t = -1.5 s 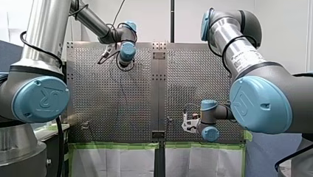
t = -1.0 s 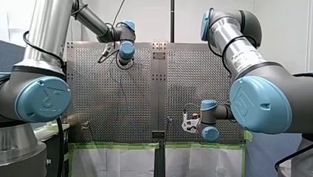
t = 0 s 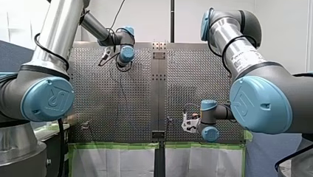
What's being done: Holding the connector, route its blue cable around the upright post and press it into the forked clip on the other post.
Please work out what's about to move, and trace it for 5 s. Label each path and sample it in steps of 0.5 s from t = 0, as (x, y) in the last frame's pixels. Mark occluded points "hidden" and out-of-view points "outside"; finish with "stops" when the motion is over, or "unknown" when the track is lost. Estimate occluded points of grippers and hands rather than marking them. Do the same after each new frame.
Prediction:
robot's left gripper: (121, 64) (120, 64) (120, 63) (122, 64) (122, 67) (122, 78) (122, 83) (125, 89) (125, 98) (124, 98) (125, 104)

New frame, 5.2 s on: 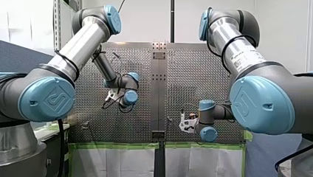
robot's left gripper: (124, 104) (125, 111) (125, 120) (127, 131) (132, 132) (137, 132) (141, 131) (142, 132) (144, 126) (150, 120) (151, 123)
robot's right gripper: (193, 119) (193, 119) (192, 119) (192, 119) (193, 119) (193, 119) (194, 119) (190, 120) (188, 120) stops

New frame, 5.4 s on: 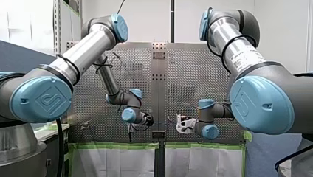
robot's left gripper: (152, 121) (155, 122) (152, 121) (148, 120) (148, 119) (149, 119) (156, 120) (158, 119) (160, 120) (160, 125) (160, 127)
robot's right gripper: (184, 120) (183, 120) (181, 120) (181, 120) (181, 121) (186, 121) (189, 121) (193, 121) (196, 120) stops

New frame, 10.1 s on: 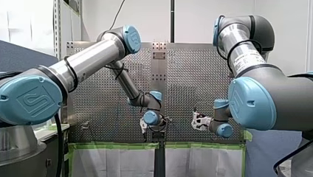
robot's right gripper: (198, 118) (198, 121) (198, 121) (198, 118) (200, 119) (200, 124) stops

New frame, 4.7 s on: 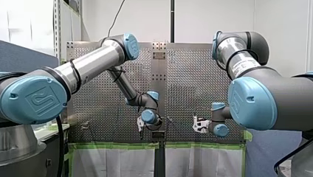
robot's left gripper: (159, 121) (159, 125) (162, 124) (165, 128) (161, 125) (162, 123) (164, 127) (166, 126) (166, 121) stops

